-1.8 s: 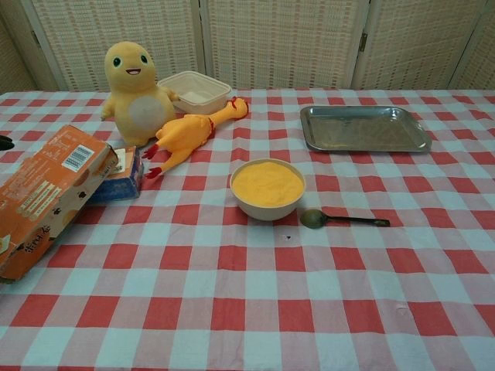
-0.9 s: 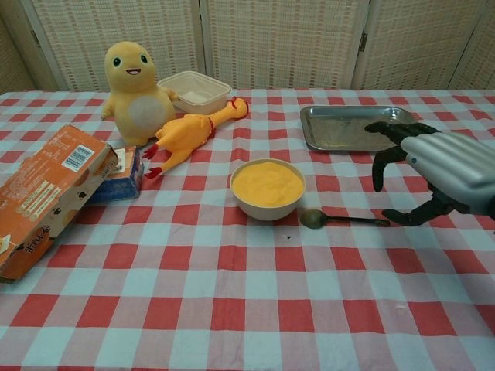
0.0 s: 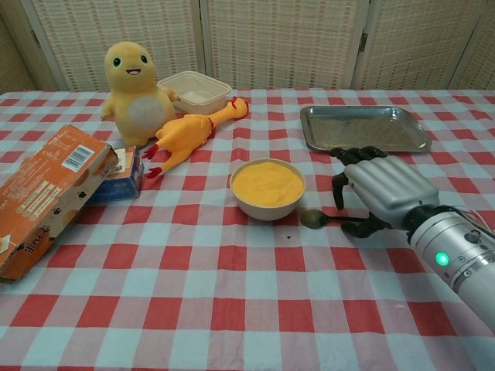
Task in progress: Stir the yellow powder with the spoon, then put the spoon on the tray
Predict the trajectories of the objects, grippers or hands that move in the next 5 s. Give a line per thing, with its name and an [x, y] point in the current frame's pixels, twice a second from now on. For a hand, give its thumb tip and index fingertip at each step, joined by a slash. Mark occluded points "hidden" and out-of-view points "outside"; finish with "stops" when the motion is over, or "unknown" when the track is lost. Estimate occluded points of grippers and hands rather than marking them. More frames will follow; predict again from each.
dark metal spoon: [340, 220] [339, 219] [342, 215] [349, 209] [353, 190] [318, 181] [289, 174] stops
right robot hand: [343, 226]/[340, 208] [333, 223]/[331, 215] [331, 220]/[333, 215] [338, 213]/[340, 209] [343, 194]/[345, 190] [310, 186]/[308, 179] [283, 178]/[275, 162] [301, 171]/[288, 145] [333, 168]/[328, 158] [329, 172]/[327, 163] [327, 171]/[325, 162]

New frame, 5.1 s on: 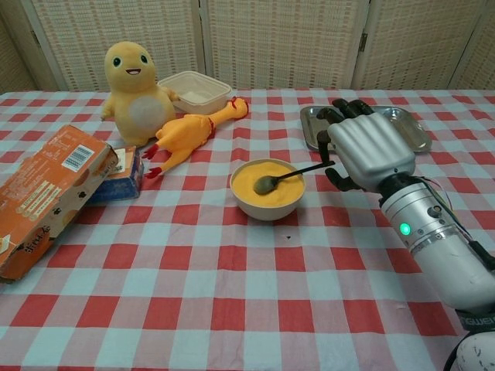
dark metal spoon: [289, 175] [289, 175] [289, 175] [291, 178] [295, 175] [296, 158] [290, 161] [301, 173] [295, 152] [287, 169] [297, 176]
right robot hand: [327, 171]/[326, 162] [326, 168]/[326, 162] [327, 169]/[327, 163] [325, 170]/[326, 165] [328, 165]/[330, 160] [329, 148]/[330, 143] [324, 155]/[324, 149] [340, 165]/[339, 158] [333, 145]/[333, 140] [326, 160]/[324, 154] [336, 164]/[335, 158]

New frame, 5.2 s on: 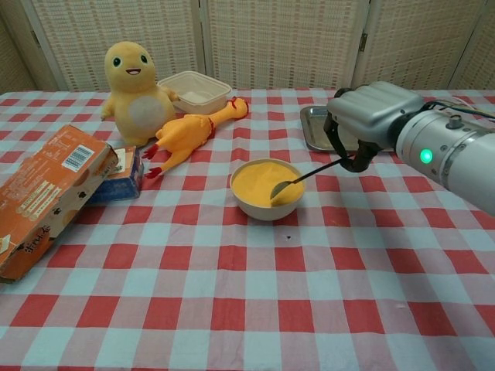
dark metal spoon: [305, 176] [302, 181] [287, 162] [315, 172] [315, 180] [297, 175] [290, 161] [282, 168] [292, 176] [295, 162] [302, 137]
right robot hand: [343, 163]/[344, 157] [336, 169]/[337, 163] [323, 150]/[322, 145] [351, 160]/[351, 154] [347, 168]/[347, 162] [326, 163]/[326, 157] [325, 153]/[324, 147] [314, 162]/[313, 155] [328, 165]/[327, 158] [330, 151]/[330, 145] [336, 134]/[337, 128]

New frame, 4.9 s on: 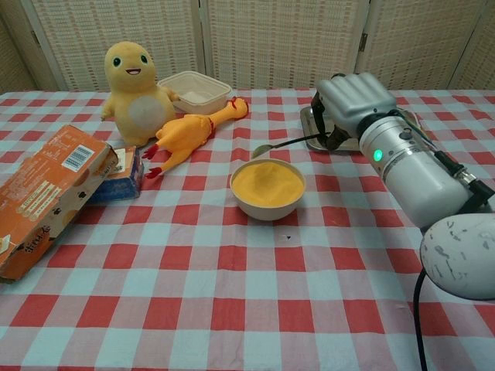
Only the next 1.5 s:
dark metal spoon: [287, 144] [360, 109] [360, 115] [344, 134]
right robot hand: [322, 141]/[323, 134] [395, 109]/[395, 102] [391, 121]/[392, 114] [399, 114]/[398, 58]

